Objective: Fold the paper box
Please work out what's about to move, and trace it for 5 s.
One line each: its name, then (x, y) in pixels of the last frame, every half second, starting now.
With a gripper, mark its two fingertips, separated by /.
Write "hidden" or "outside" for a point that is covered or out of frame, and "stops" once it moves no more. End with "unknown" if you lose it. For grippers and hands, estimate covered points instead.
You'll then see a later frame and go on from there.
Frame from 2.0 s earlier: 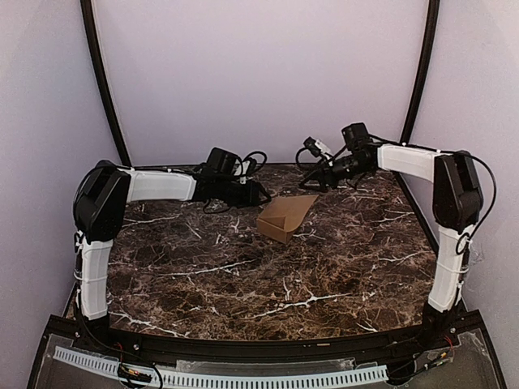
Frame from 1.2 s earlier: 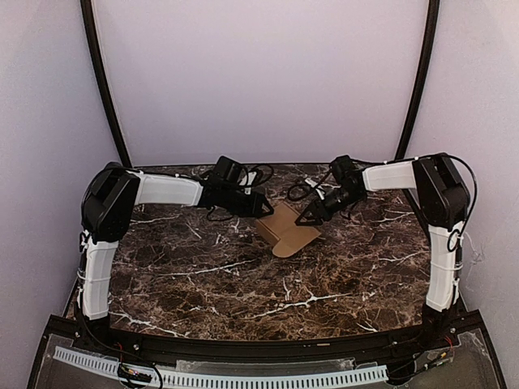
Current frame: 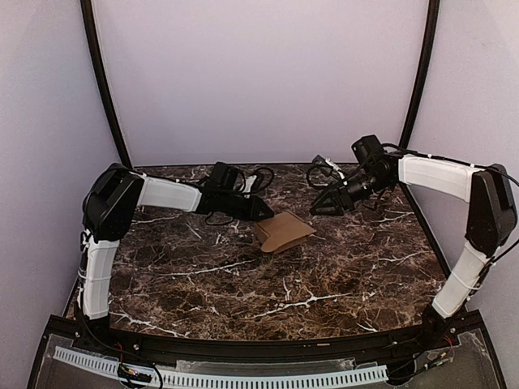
brown cardboard box: (283, 233) (270, 215) (264, 216) (265, 219) (264, 234) (266, 238) (267, 243) (267, 245) (266, 246) (267, 247) (263, 244)
left gripper: (274, 213)/(272, 217) (256, 223)/(253, 227) (244, 220)/(241, 224) (251, 220)/(249, 224) (258, 219)/(256, 224) (263, 219)/(261, 224) (267, 220)/(265, 224) stops
right gripper: (310, 210)/(313, 215) (311, 210)/(314, 215) (302, 212)/(306, 216) (287, 215)/(290, 218) (285, 234)/(288, 238) (285, 224)/(289, 228) (286, 213)/(289, 217) (281, 211)/(285, 215) (278, 219)/(282, 223) (282, 217)/(285, 221) (282, 215)/(286, 219)

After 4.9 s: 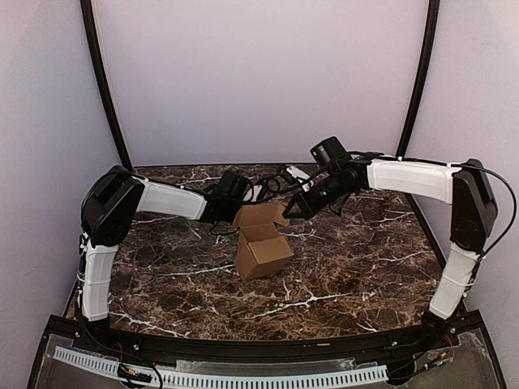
brown cardboard box: (263, 243) (261, 250) (260, 250) (260, 255) (259, 255) (259, 256) (258, 258) (257, 255) stops
left gripper: (270, 217)/(268, 223) (270, 217)/(268, 223) (270, 212)/(268, 216) (268, 217)/(265, 222) (268, 217)/(265, 222) (266, 220)/(264, 226) (271, 228)/(267, 233) (264, 222)/(261, 228) (248, 217)/(245, 223) (226, 213)/(222, 218) (235, 239)/(231, 245)
right gripper: (282, 214)/(285, 218) (284, 223)/(287, 227) (282, 222)/(285, 227) (281, 224)/(285, 228) (286, 249)/(292, 253) (264, 284)/(273, 288) (258, 278)/(267, 282) (264, 279)/(272, 282) (274, 262)/(281, 265) (285, 234)/(290, 238) (283, 228)/(288, 232)

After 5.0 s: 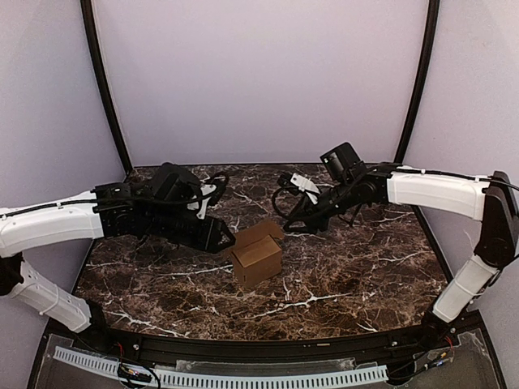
left gripper: (235, 239)/(231, 245) (238, 254)/(232, 262) (238, 250)/(231, 260) (242, 246)/(235, 256) (239, 253)/(233, 263) (237, 259)/(230, 269) (239, 259)/(233, 270) (240, 258)/(235, 268) (244, 256)/(239, 266) stops
right gripper: (283, 228)/(288, 232) (280, 233)/(284, 237) (279, 233)/(283, 237) (281, 233)/(285, 237) (279, 232)/(283, 236) (277, 231)/(281, 235) (276, 227)/(280, 231) stops

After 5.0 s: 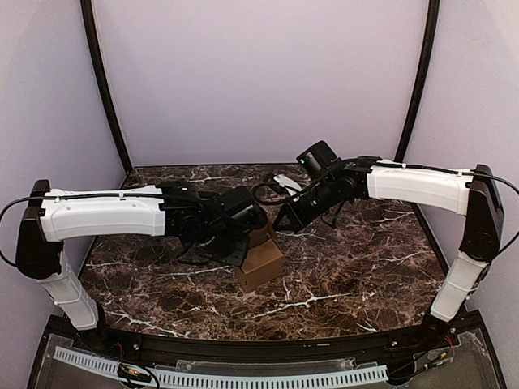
right gripper: (272, 226)/(276, 231) (273, 232)/(277, 236) (277, 235)/(280, 240) (278, 239)/(281, 243) (277, 241)/(281, 245) (276, 241)/(280, 246) (283, 236)/(288, 241) (294, 251)/(300, 255) (287, 290)/(296, 294) (272, 288)/(283, 291) (269, 289)/(280, 293)

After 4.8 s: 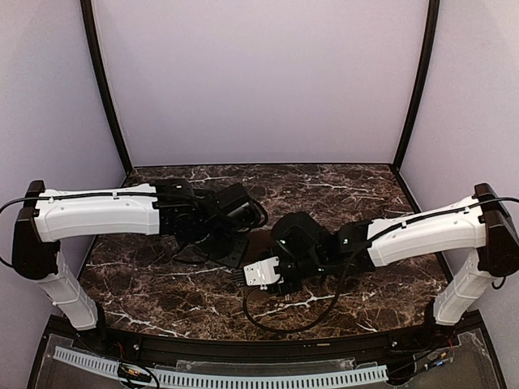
brown cardboard box: (260, 264) (262, 262) (265, 260) (267, 259) (266, 255) (267, 254) (269, 252) stops
left gripper: (244, 258)/(238, 268) (247, 257)/(241, 267) (250, 256)/(244, 266) (252, 255)/(247, 266) (250, 259)/(245, 270) (252, 260)/(246, 271) (255, 259)/(250, 269) stops
right gripper: (268, 289)/(280, 293) (269, 289)/(280, 293) (270, 289)/(281, 293) (270, 289)/(281, 293) (272, 289)/(283, 293) (273, 289)/(284, 293) (273, 289)/(285, 293) (273, 288)/(285, 292) (275, 287)/(286, 291) (285, 281)/(296, 285) (297, 254)/(305, 258)

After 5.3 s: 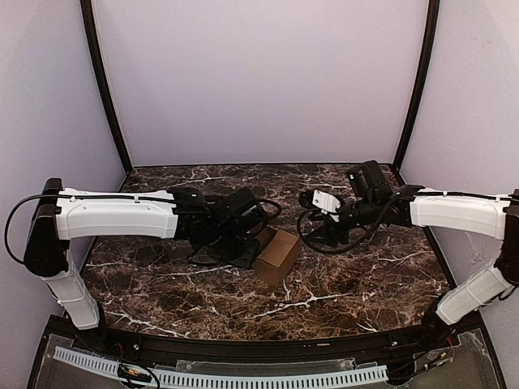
brown cardboard box: (270, 253) (257, 252) (251, 252) (251, 252) (251, 252) (251, 252) (251, 252) (251, 252) (248, 251) stops
left gripper: (256, 258)/(250, 268) (270, 255)/(262, 264) (254, 226)/(246, 235) (232, 219)/(227, 226) (218, 226)/(214, 231) (185, 229)/(181, 234) (172, 236)/(168, 241) (174, 241)/(170, 246) (181, 243)/(176, 250) (201, 244)/(194, 257) (203, 252)/(198, 262)
right gripper: (304, 237)/(311, 242) (292, 246)/(297, 251) (285, 250)/(289, 254) (281, 240)/(285, 244) (275, 226)/(280, 230) (226, 249)/(235, 253) (211, 267)/(222, 271) (207, 269)/(219, 274) (206, 262)/(218, 267) stops

